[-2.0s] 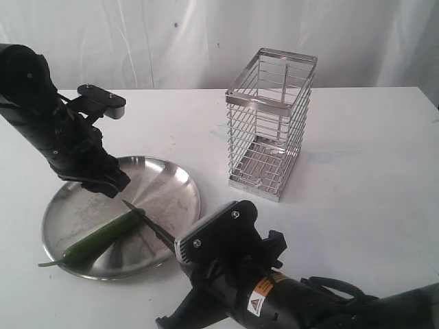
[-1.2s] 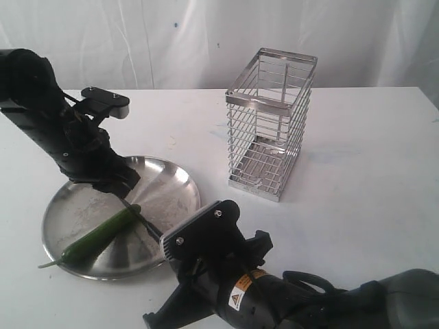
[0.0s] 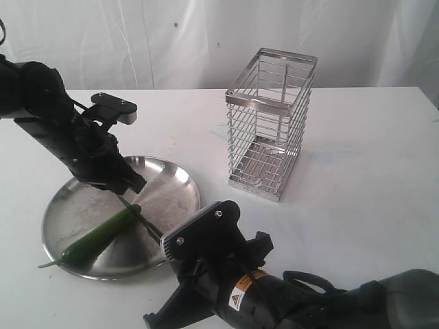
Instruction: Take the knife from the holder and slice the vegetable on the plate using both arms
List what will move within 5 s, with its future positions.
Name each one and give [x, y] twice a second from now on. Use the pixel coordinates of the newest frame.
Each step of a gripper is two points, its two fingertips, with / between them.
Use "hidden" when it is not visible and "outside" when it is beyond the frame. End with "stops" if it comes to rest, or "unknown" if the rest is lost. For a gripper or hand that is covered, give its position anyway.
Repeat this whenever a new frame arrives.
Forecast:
black knife: [154, 230] [155, 232] [156, 235] [156, 238] [157, 245] [160, 249] [159, 252] [151, 252] [148, 247] [150, 234] [151, 238]
round steel plate: [121, 217] [121, 217] [122, 217] [122, 218] [122, 221] [122, 223] [120, 225] [117, 228] [112, 232] stops
long green pepper: [97, 237] [98, 238] [99, 239] [101, 241] [101, 246] [101, 248] [98, 249] [89, 252] [88, 255] [99, 247] [98, 250]
robot's left gripper: [126, 187]/[128, 187] [127, 205]/[129, 206] [129, 188]/[131, 188] [126, 204]/[128, 205] [94, 221]/[117, 232] [100, 239]/[123, 249] [102, 235]/[125, 245] [101, 237]/[124, 247] [97, 233]/[120, 245] [92, 206]/[115, 219] [114, 188]/[118, 189]
robot's right gripper: [173, 268]/[186, 259] [175, 272]/[188, 263] [175, 273]/[188, 264] [177, 277]/[190, 268] [182, 294]/[194, 284] [188, 305]/[201, 294] [193, 320]/[206, 310] [173, 299]/[186, 289] [164, 279]/[177, 270] [170, 275]/[183, 267] [170, 279]/[182, 270]

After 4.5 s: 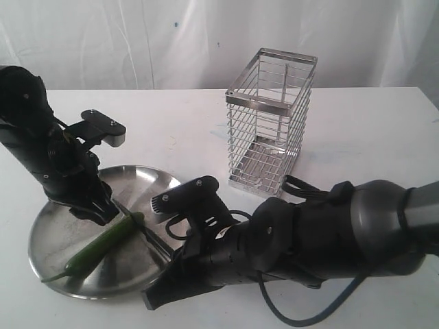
black knife: [150, 234] [151, 238] [149, 241] [146, 243] [143, 244] [143, 244] [143, 244] [143, 244] [144, 244] [146, 245] [148, 245]
long green pepper: [99, 247] [98, 250] [96, 253] [93, 256] [91, 258] [91, 258] [91, 258] [94, 261] stops
robot's left gripper: [92, 206]/[115, 219] [114, 188]/[118, 189] [120, 201]/[122, 202] [123, 207]/[125, 207] [118, 180]/[120, 181] [108, 212]/[110, 212] [98, 223]/[114, 228] [93, 243]/[116, 253] [97, 231]/[120, 241] [91, 215]/[114, 227] [83, 246]/[107, 257]
robot's right gripper: [170, 275]/[183, 267] [170, 279]/[182, 270] [169, 282]/[182, 273] [169, 284]/[181, 275] [168, 285]/[180, 276] [168, 285]/[180, 276] [168, 284]/[180, 275] [168, 285]/[180, 276] [177, 289]/[189, 280] [173, 284]/[184, 274] [183, 277]/[194, 266]

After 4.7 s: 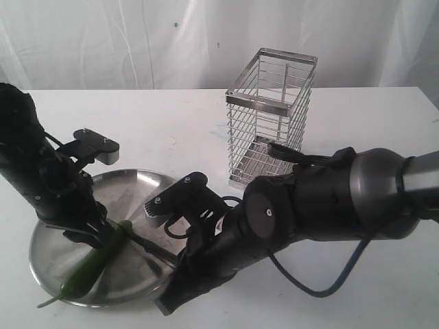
black knife: [147, 245] [148, 244] [149, 243] [150, 244] [150, 244] [151, 242] [155, 231] [159, 219] [155, 222] [150, 234] [161, 228]
small green pepper slice: hidden hidden hidden hidden hidden [138, 227] [144, 224] [151, 221] [155, 218] stops
robot's left gripper: [88, 228]/[111, 239] [88, 244]/[112, 254] [91, 246]/[115, 255] [97, 206]/[121, 213] [101, 208]/[125, 215] [104, 214]/[127, 220] [100, 183]/[123, 191] [97, 188]/[122, 195] [94, 181]/[119, 188] stops
robot's right gripper: [179, 281]/[189, 271] [183, 279]/[193, 268] [188, 287]/[198, 276] [190, 290]/[200, 279] [190, 290]/[200, 279] [190, 290]/[200, 279] [200, 288]/[210, 277] [200, 262]/[210, 252] [194, 256]/[206, 246] [185, 278]/[197, 267] [191, 266]/[203, 256]

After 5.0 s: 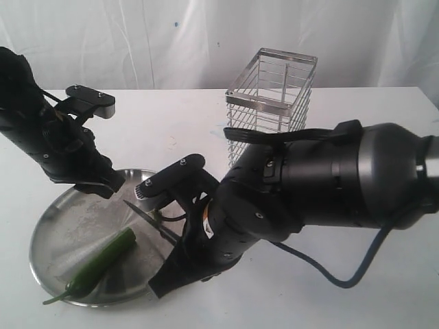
black knife: [161, 228] [175, 218] [179, 219] [176, 223] [174, 223] stops
robot's left gripper: [93, 184]/[118, 191] [94, 184]/[119, 191] [94, 184]/[119, 191] [94, 184]/[119, 191] [94, 184]/[119, 191] [94, 183]/[119, 190] [94, 183]/[119, 190] [95, 181]/[121, 188] [131, 166]/[133, 166] [148, 182]/[150, 182] [156, 189]/[158, 189]
robot's right gripper: [191, 266]/[203, 256] [200, 244]/[212, 235] [208, 258]/[220, 249] [202, 260]/[214, 251] [199, 263]/[212, 254] [196, 261]/[209, 252] [196, 261]/[209, 253] [198, 267]/[210, 258] stops

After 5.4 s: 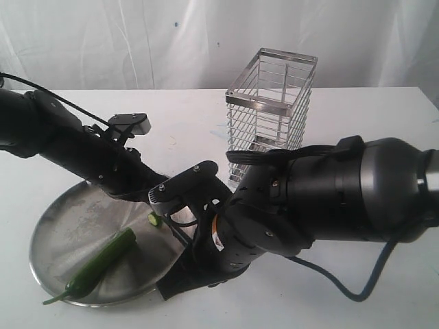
black knife: [173, 227] [173, 228] [174, 229] [174, 230] [174, 230] [180, 237] [191, 247] [184, 239] [167, 226] stops
small green pepper slice: [155, 219] [155, 219] [156, 220] [156, 220] [156, 220] [159, 226] [170, 238] [163, 233] [148, 219] stops
robot's left gripper: [164, 199]/[166, 199] [164, 208]/[166, 208] [144, 172]/[146, 173] [145, 182]/[147, 182] [154, 190]/[156, 190] [159, 191]/[161, 191] [151, 183]/[153, 183] [142, 190]/[157, 195] [142, 190]/[156, 196] [123, 205]/[140, 213] [123, 209]/[144, 218]
robot's right gripper: [200, 269]/[213, 260] [201, 270]/[213, 261] [202, 271]/[214, 262] [202, 271]/[214, 262] [202, 271]/[214, 262] [216, 281]/[228, 271] [230, 302]/[241, 290] [223, 282]/[234, 270] [197, 255]/[207, 243] [201, 260]/[211, 248] [201, 260]/[211, 248]

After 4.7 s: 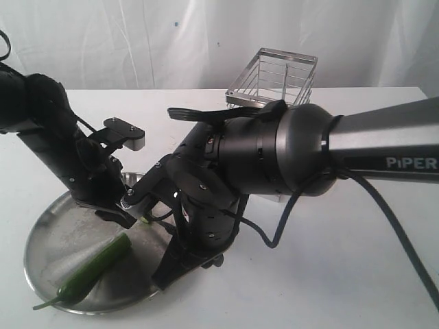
black knife: [166, 225] [166, 225] [166, 225] [166, 225] [171, 230] [179, 231] [187, 232] [193, 233] [184, 234] [174, 230] [171, 223]
round steel plate: [110, 243] [110, 243] [110, 243] [110, 243] [114, 243] [117, 243] [121, 243] stops
long green pepper: [91, 271] [91, 271] [91, 271] [91, 271] [95, 270] [98, 270] [102, 271] stops
small green pepper slice: [147, 219] [147, 219] [147, 219] [147, 219] hidden hidden hidden [155, 218] [145, 223] [139, 227] [140, 227]
robot's left gripper: [119, 212]/[139, 222] [124, 214]/[145, 223] [136, 206]/[148, 210] [146, 207]/[148, 207] [156, 210]/[157, 210] [159, 212]/[161, 213] [161, 214]/[163, 214] [161, 213]/[163, 213] [161, 210]/[163, 211] [159, 203]/[167, 205] [133, 130]/[151, 132]
robot's right gripper: [201, 260]/[211, 248] [201, 260]/[211, 248] [201, 260]/[211, 248] [201, 260]/[211, 248] [206, 269]/[215, 257] [215, 273]/[224, 261] [227, 278]/[236, 266] [242, 277]/[250, 264] [244, 270]/[251, 256] [232, 256]/[238, 242] [223, 252]/[230, 239]

